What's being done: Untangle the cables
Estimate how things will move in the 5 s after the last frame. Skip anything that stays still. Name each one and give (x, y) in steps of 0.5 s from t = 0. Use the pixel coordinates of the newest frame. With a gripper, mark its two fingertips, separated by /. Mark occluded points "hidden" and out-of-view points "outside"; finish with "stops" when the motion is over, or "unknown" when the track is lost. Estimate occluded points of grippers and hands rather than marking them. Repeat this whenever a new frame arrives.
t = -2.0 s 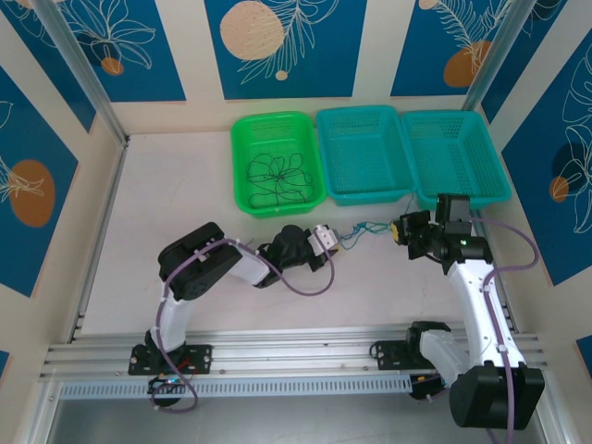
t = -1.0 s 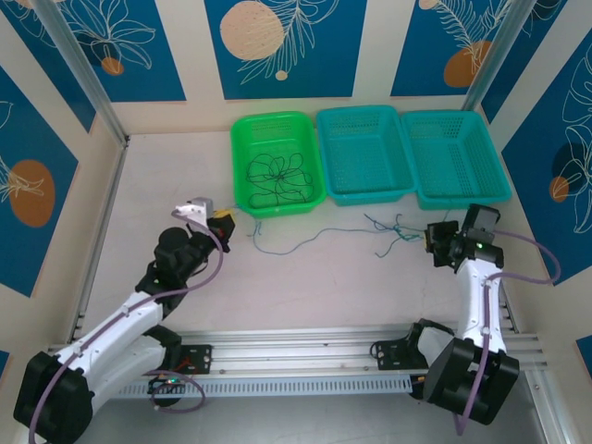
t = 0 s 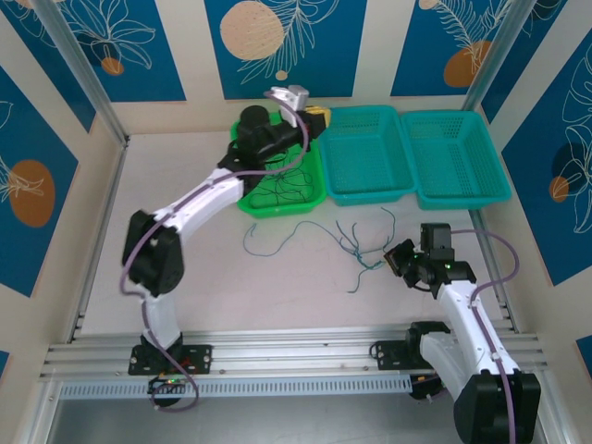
short blue cable: (319, 134) (324, 169) (315, 173) (302, 174) (290, 173) (286, 172) (286, 172) (286, 172) (286, 172) (289, 155) (323, 140)
short green cable: (367, 259) (369, 261) (364, 251) (359, 254) (369, 265) (377, 270) stops
long green cable: (373, 241) (374, 241) (367, 237) (360, 238) (371, 250) (381, 256) stops
robot's left gripper: (330, 113)/(330, 113) (335, 143)/(354, 155) (317, 141)/(338, 162) (337, 146)/(347, 155) (262, 163)/(282, 174) (214, 202)/(237, 217) (214, 219)/(238, 236) stops
robot's right gripper: (387, 258)/(387, 258) (389, 258)/(389, 258) (385, 241)/(385, 241) (385, 241)/(385, 241) (360, 238)/(388, 250) (297, 158)/(313, 157) (279, 166)/(287, 165) (281, 170)/(287, 169) (282, 170)/(284, 170) (285, 154)/(286, 154) (332, 95)/(333, 95)

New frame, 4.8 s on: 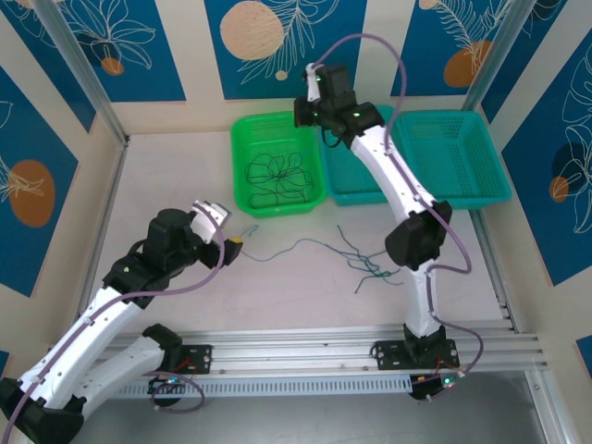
short blue cable: (301, 132) (355, 153) (365, 165) (369, 169) stops
long blue cable: (306, 248) (306, 248) (306, 248) (306, 248) (307, 242) (314, 239) (326, 242) (338, 244) (346, 235) (353, 213) (376, 190)
short green cable: (377, 270) (377, 270) (377, 270) (377, 270) (377, 270) (371, 277) (361, 287) (350, 298) (333, 288) (325, 290) (321, 302)
long green cable: (381, 256) (381, 256) (381, 256) (381, 256) (381, 256) (370, 263) (351, 273) (332, 283) (323, 274) (311, 274) (309, 276)
short green cable: (372, 276) (372, 276) (372, 276) (372, 276) (372, 276) (362, 284) (346, 298) (330, 312) (324, 302) (303, 284) (284, 282)
robot's left gripper: (213, 220)/(237, 238) (214, 222)/(238, 240) (219, 250)/(238, 249) (227, 243)/(246, 241) (244, 226)/(244, 226) (270, 174)/(270, 174) (278, 144)/(280, 144) (285, 182)/(301, 187) (289, 259)/(302, 276) (316, 246)/(332, 253) (286, 253)/(308, 257)
robot's right gripper: (299, 107)/(299, 107) (347, 133)/(362, 135) (340, 166)/(361, 166) (329, 221)/(348, 219) (321, 223)/(341, 219) (302, 238)/(324, 214) (311, 224)/(311, 224) (327, 199)/(327, 199) (332, 185)/(332, 185) (343, 165)/(344, 165) (402, 122)/(402, 123)

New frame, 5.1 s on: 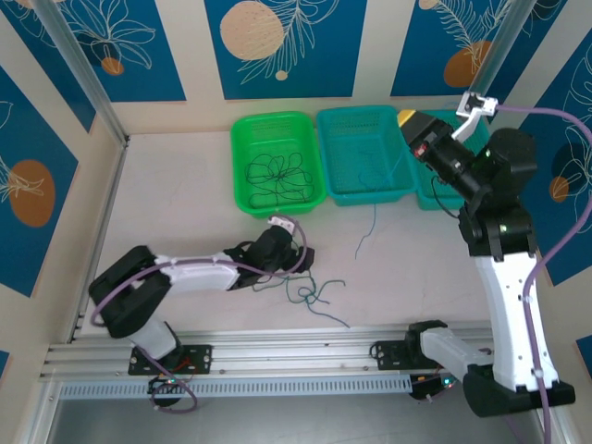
long blue cable: (381, 185) (376, 139) (368, 144) (360, 158) stops
short green cable: (320, 304) (320, 304) (320, 304) (320, 304) (320, 304) (320, 304) (319, 304) (314, 304) (308, 302) (305, 302) (302, 304)
long green cable: (309, 277) (309, 277) (309, 277) (309, 277) (309, 277) (309, 277) (308, 276) (304, 274) (298, 274) stops
short green cable: (280, 282) (280, 282) (280, 282) (280, 282) (280, 282) (280, 282) (278, 282) (274, 282) (268, 281) stops
robot's left gripper: (284, 245)/(309, 252) (263, 209)/(290, 222) (244, 227)/(273, 244) (255, 236)/(282, 253) (258, 241)/(286, 257) (265, 262)/(288, 268) (276, 267)/(290, 269) (278, 270)/(278, 270) (265, 267)/(265, 267) stops
robot's right gripper: (402, 113)/(403, 114) (385, 66)/(386, 66) (355, 114)/(359, 118) (365, 121)/(380, 133) (340, 201)/(357, 205) (304, 307)/(321, 302) (307, 315)/(321, 310) (307, 306)/(308, 306) (303, 287)/(306, 285) (289, 308)/(297, 304) (285, 304)/(286, 304)

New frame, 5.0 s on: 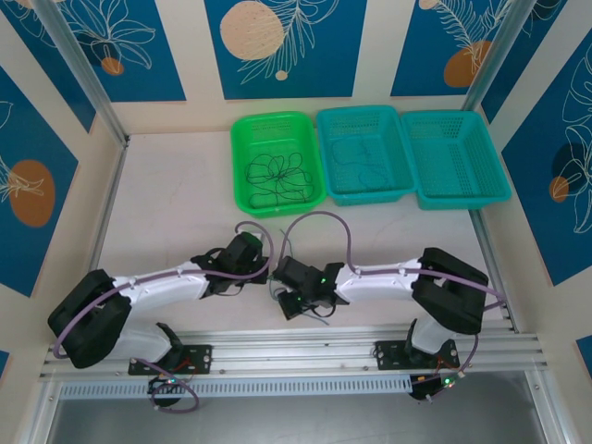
short green cable: (302, 304) (305, 281) (303, 265) (309, 246) (353, 218) (421, 172) (422, 155) stops
long green cable: (294, 274) (291, 263) (291, 250) (304, 256) (312, 259) (314, 259) (314, 259) (314, 259) (313, 260) (308, 262) (303, 263)
short green cable: (267, 281) (266, 282) (277, 276) (289, 283) (297, 287) (297, 287) (297, 287) (297, 287) (296, 287) (292, 289) (283, 284)
robot's left gripper: (264, 267)/(264, 267) (255, 264)/(255, 264) (252, 256)/(271, 259) (269, 247)/(290, 258) (280, 248)/(293, 270) (279, 244)/(294, 269) (268, 239)/(289, 261) (268, 243)/(291, 261) (263, 251)/(290, 256) (261, 254)/(289, 257) (267, 259)/(293, 257)
robot's right gripper: (286, 305)/(286, 304) (293, 274)/(294, 274) (294, 254)/(294, 254) (291, 254)/(292, 254) (338, 208)/(338, 208) (439, 136)/(439, 136) (429, 147)/(438, 155) (402, 156)/(412, 164) (314, 255)/(325, 253) (306, 278)/(307, 278) (296, 275)/(297, 275)

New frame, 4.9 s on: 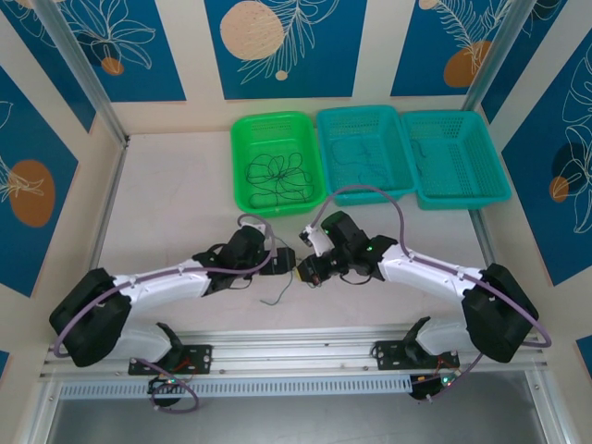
long green cable: (302, 264) (306, 262) (309, 259) (338, 244) (374, 224) (399, 203) (418, 180) (436, 157) (443, 143) (445, 160) (440, 170)
short green cable: (283, 286) (283, 279) (282, 272) (269, 271) (253, 273) (249, 272) (252, 269) (255, 265) stops
robot's left gripper: (265, 259)/(292, 257) (273, 262)/(288, 258) (273, 255)/(274, 255) (269, 242)/(269, 242) (234, 254)/(235, 254) (228, 257)/(231, 256) (223, 249)/(242, 244) (243, 231)/(262, 232) (271, 225)/(287, 240) (282, 223)/(298, 237) (280, 218)/(298, 233)
robot's right gripper: (297, 274)/(298, 274) (291, 273)/(291, 273) (313, 256)/(313, 256) (367, 241)/(367, 241) (418, 231)/(418, 232) (418, 223)/(419, 223) (433, 190)/(433, 190) (468, 168)/(468, 169) (484, 163)/(484, 164) (486, 163)/(485, 177) (461, 133)/(469, 151)

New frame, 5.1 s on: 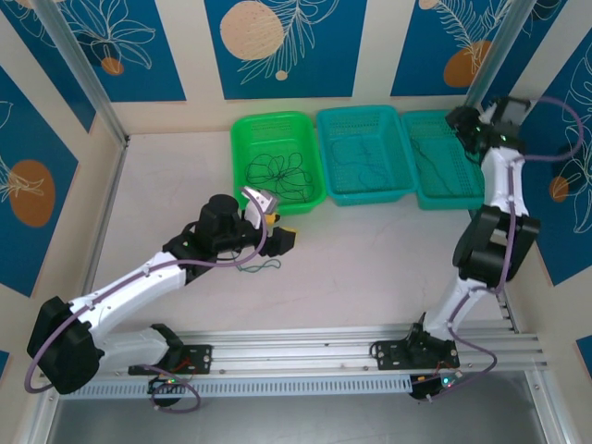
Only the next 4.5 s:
short green cable: (419, 154) (419, 154) (419, 154) (419, 154) (419, 154) (419, 154) (427, 128) (428, 137) (427, 142) (427, 143)
long green cable: (439, 171) (435, 168) (435, 168) (435, 168) (435, 168) (435, 168) (443, 154) (446, 159) stops
robot's left gripper: (280, 218)/(298, 233) (284, 219)/(301, 234) (285, 220)/(303, 235) (283, 220)/(302, 235) (283, 221)/(301, 236) (281, 223)/(300, 237) (279, 223)/(298, 237) (286, 223)/(303, 237) (315, 211)/(329, 225) (301, 213)/(318, 227)
robot's right gripper: (450, 118)/(459, 131) (424, 145)/(434, 152) (422, 147)/(430, 153) (424, 153)/(429, 159) (421, 154)/(424, 157) (421, 157)/(422, 158) (431, 138)/(432, 138) (435, 147)/(435, 147) (439, 111)/(439, 112) (417, 90)/(417, 90)

